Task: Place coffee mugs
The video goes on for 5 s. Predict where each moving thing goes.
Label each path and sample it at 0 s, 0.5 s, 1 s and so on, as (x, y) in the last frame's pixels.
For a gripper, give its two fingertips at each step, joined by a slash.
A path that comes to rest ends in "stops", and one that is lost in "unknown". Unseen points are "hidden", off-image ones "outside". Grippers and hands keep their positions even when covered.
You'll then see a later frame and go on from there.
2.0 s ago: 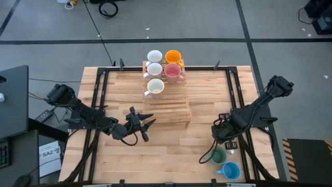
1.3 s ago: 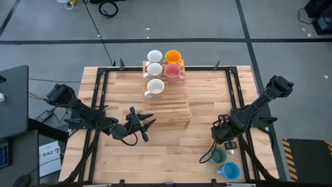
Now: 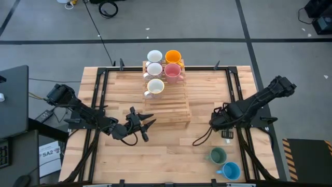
white mug with orange pattern: (226, 131) (217, 126) (201, 114) (190, 114) (181, 108) (179, 103) stops
robot's left gripper: (154, 115)/(156, 119) (156, 120)/(158, 124) (156, 120)/(158, 124) (156, 120)/(158, 124) (156, 120)/(158, 124) (159, 116)/(160, 120) (171, 111)/(173, 115) (170, 106)/(173, 111) (170, 105)/(173, 110) stops
robot's right gripper: (225, 125)/(225, 124) (220, 121)/(220, 121) (209, 110)/(209, 110) (193, 108)/(193, 108) (185, 101)/(185, 101) (184, 97)/(185, 97) (184, 99)/(185, 99) stops

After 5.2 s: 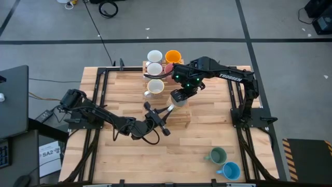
white mug with orange pattern: (177, 102) (169, 105) (164, 106) (164, 107) (164, 108) stops
robot's left gripper: (170, 107)/(171, 109) (166, 110)/(168, 112) (164, 110)/(166, 112) (165, 111)/(166, 114) (165, 112)/(166, 115) (164, 115)/(166, 118) stops
robot's right gripper: (182, 101)/(184, 100) (184, 100)/(185, 99) (185, 96)/(186, 95) (181, 95)/(183, 93) (175, 92)/(176, 90) (170, 98)/(169, 96) (168, 103)/(166, 101) (164, 102)/(163, 100) (165, 105)/(163, 103) stops

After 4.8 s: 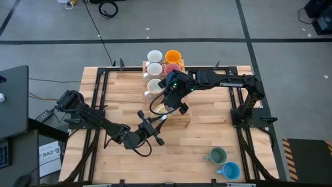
white mug with orange pattern: (164, 110) (164, 111) (165, 112) (165, 111) (165, 110) (166, 109) (168, 106) (168, 106) (169, 106) (170, 106) (171, 107)
robot's left gripper: (164, 115)/(166, 117) (163, 114)/(165, 116) (157, 113)/(159, 115) (154, 111)/(157, 113) (154, 112)/(156, 114) (153, 112)/(156, 114) (155, 112)/(158, 115) (152, 116)/(154, 119) (151, 112)/(153, 115) (144, 108)/(146, 111) (150, 113)/(151, 116)
robot's right gripper: (162, 105)/(161, 104) (163, 105)/(163, 105) (163, 102)/(163, 102) (163, 100)/(163, 100) (164, 98)/(164, 98) (165, 99)/(165, 98) (167, 98)/(167, 98) (167, 98)/(167, 98) (169, 99)/(169, 99) (168, 98)/(168, 97) (171, 99)/(171, 99)

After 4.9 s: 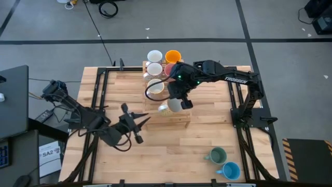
white mug with orange pattern: (171, 107) (174, 108) (174, 108) (174, 107) (174, 107) (173, 106) (172, 107) (169, 107) (164, 108) (162, 109) (160, 108)
robot's left gripper: (148, 113)/(150, 116) (153, 110)/(154, 113) (156, 109)/(158, 113) (163, 104)/(165, 111) (165, 104)/(167, 109) (166, 105)/(166, 108) (165, 106)/(166, 109) (160, 109)/(161, 112) (156, 111)/(157, 113) (154, 112)/(155, 114) (152, 111)/(154, 113)

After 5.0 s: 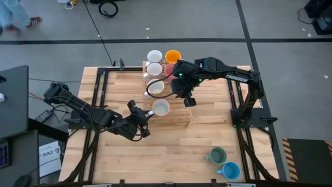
robot's left gripper: (152, 111)/(154, 113) (152, 111)/(153, 114) (152, 111)/(153, 115) (151, 109)/(154, 117) (150, 109)/(154, 117) (146, 114)/(148, 122) (143, 123)/(144, 132) stops
robot's right gripper: (176, 98)/(175, 95) (176, 98)/(175, 95) (176, 98)/(175, 95) (176, 98)/(175, 95) (179, 102)/(177, 99) (189, 109)/(188, 105) (202, 122)/(201, 119) (213, 138)/(212, 134) (216, 152)/(216, 148) (218, 148)/(218, 145) (220, 150)/(219, 147)

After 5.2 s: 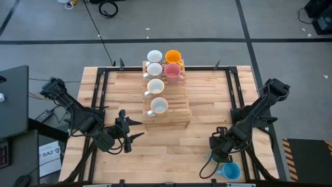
green mug: (217, 155) (217, 151) (215, 143) (214, 141) (212, 140) (211, 139) (210, 138) (210, 138) (211, 138) (212, 140) (214, 142)
robot's right gripper: (219, 150)/(219, 148) (214, 145)/(213, 144) (208, 138)/(207, 137) (207, 136)/(205, 136) (206, 137)/(202, 136) (205, 136)/(201, 134) (205, 132)/(202, 129) (215, 135)/(214, 130) (215, 133)/(215, 128) (214, 135)/(213, 131) (209, 135)/(209, 135)

